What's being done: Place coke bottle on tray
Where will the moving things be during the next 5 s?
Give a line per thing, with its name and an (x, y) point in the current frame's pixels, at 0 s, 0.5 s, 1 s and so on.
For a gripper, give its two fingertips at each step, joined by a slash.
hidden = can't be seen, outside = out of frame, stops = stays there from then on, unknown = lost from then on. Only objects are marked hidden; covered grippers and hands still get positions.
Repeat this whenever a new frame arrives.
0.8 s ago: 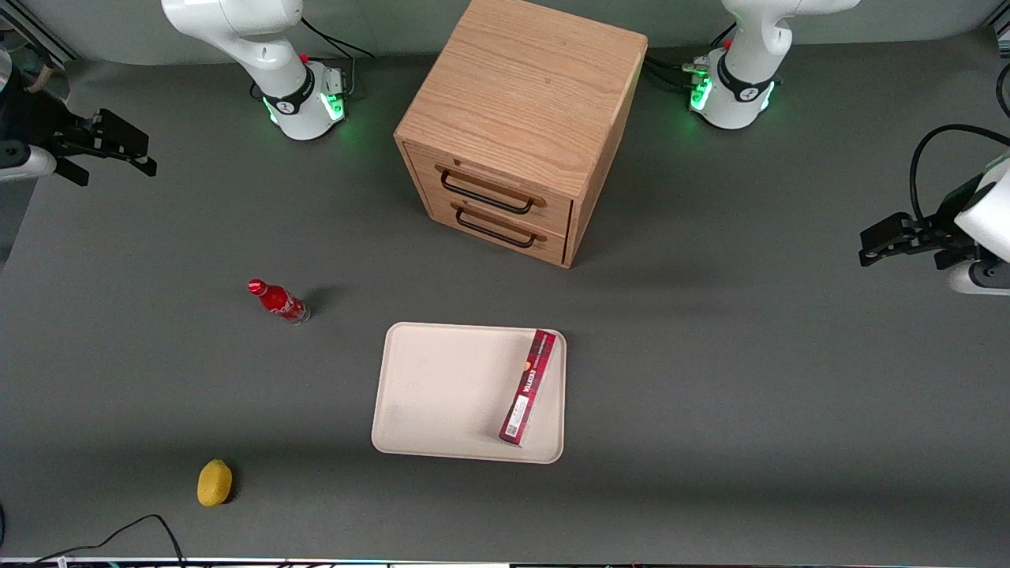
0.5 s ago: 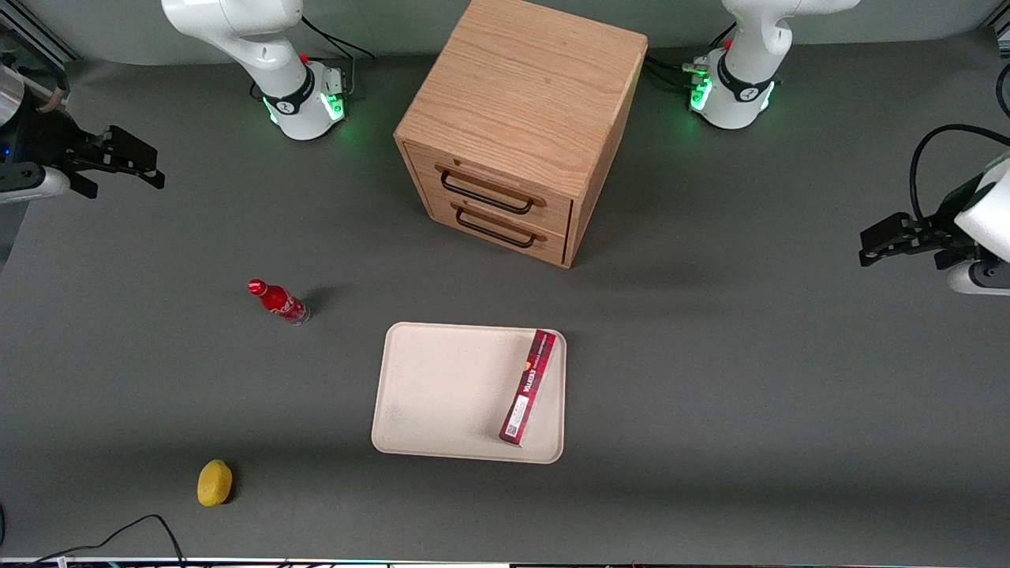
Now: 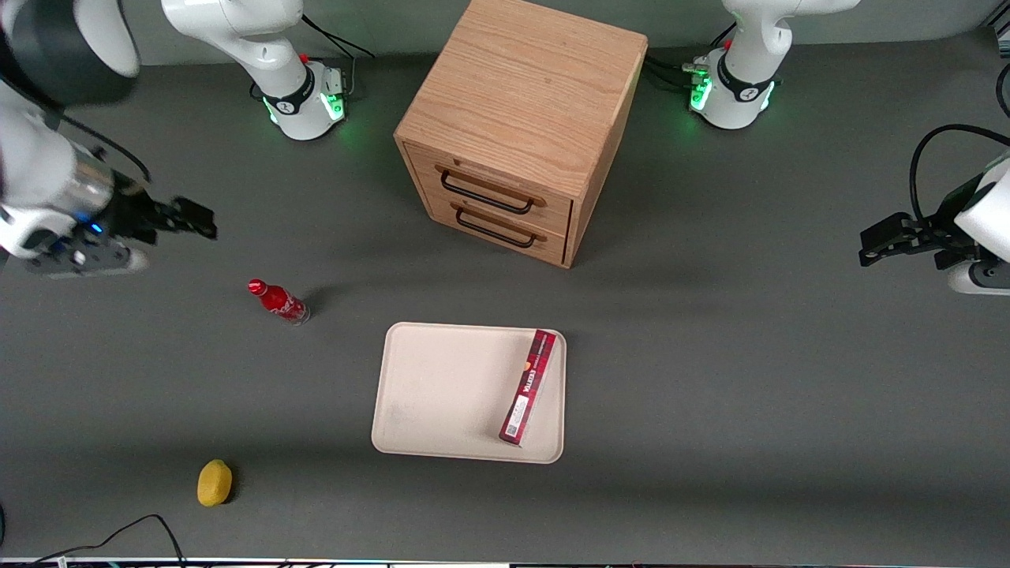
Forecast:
red coke bottle: (279, 301) (279, 301) (279, 301) (245, 279) (201, 250) (209, 262) (290, 329) (370, 397) (388, 412) stops
left gripper: (215, 235)/(211, 221) (241, 261)/(241, 245) (267, 286)/(271, 269) (232, 268)/(235, 252) (180, 237)/(179, 223) (188, 249)/(186, 237) (280, 321)/(279, 308) (371, 393)/(372, 380) (363, 365)/(365, 353) (319, 303)/(320, 290) (205, 189)/(203, 177)

